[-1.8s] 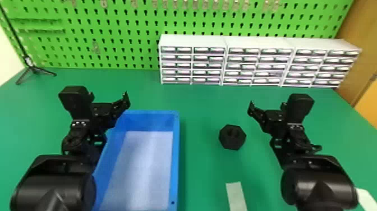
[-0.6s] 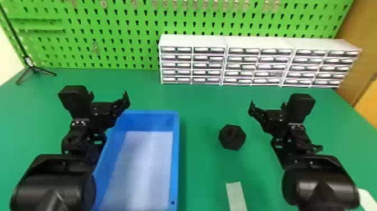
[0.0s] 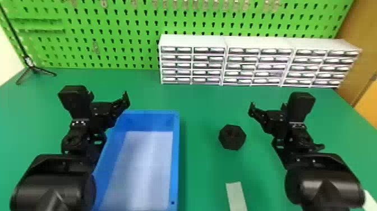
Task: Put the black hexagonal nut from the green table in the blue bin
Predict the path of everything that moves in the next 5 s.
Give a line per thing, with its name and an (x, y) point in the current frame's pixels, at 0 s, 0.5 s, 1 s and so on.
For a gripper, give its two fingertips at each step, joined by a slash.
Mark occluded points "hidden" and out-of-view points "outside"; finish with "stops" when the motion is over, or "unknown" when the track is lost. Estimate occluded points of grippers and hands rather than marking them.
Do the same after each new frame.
robot's right gripper: (252, 103)/(281, 104) (249, 112)/(278, 112) (242, 126)/(270, 124) (240, 142)/(267, 137) (236, 152)/(261, 144) (237, 153)/(263, 145) (237, 153)/(263, 144) (237, 152)/(263, 144) (238, 151)/(263, 143) (235, 136)/(260, 126) (228, 132)/(250, 121)

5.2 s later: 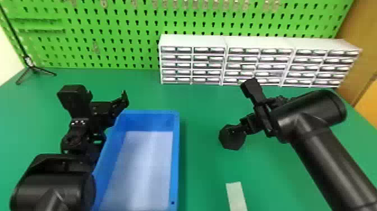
black hexagonal nut: (232, 137) (232, 137) (232, 137) (232, 137) (232, 138) (232, 138) (233, 138) (233, 135) (231, 124) (231, 102) (220, 86)
robot's right gripper: (227, 131)/(248, 121) (232, 125)/(252, 114) (239, 125)/(258, 115) (234, 129)/(253, 119) (232, 132)/(251, 122) (232, 134)/(249, 124) (234, 135)/(242, 131) (235, 134)/(240, 132) (234, 124)/(238, 121) (236, 104)/(240, 101) (232, 75)/(236, 73)

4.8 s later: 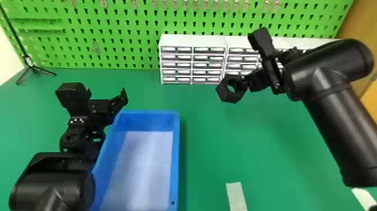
black hexagonal nut: (232, 89) (203, 80) (174, 72) (150, 97) (134, 126) (134, 147) (136, 156) stops
robot's left gripper: (89, 90)/(122, 89) (89, 89)/(121, 88) (86, 89)/(119, 88) (83, 88)/(117, 86) (77, 85)/(111, 84) stops
robot's right gripper: (235, 85)/(239, 83) (220, 67)/(224, 64) (179, 68)/(183, 65) (154, 91)/(158, 88) (139, 120)/(142, 116) (136, 142)/(140, 138) (138, 149)/(142, 145) (138, 155)/(148, 142) (140, 158)/(158, 135) (142, 154)/(161, 132) (151, 127)/(171, 109)

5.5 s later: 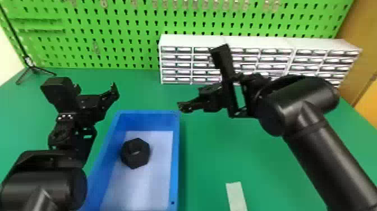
robot's left gripper: (78, 85)/(112, 83) (78, 85)/(112, 84) (77, 85)/(112, 83) (79, 84)/(113, 82) (81, 85)/(115, 84) (82, 90)/(115, 88) (86, 92)/(119, 90) stops
robot's right gripper: (176, 105)/(196, 92) (207, 91)/(228, 82) (226, 89)/(250, 81) (238, 91)/(266, 86) (248, 94)/(278, 91) (247, 95)/(277, 94) (248, 100)/(278, 99) (248, 104)/(278, 103) stops

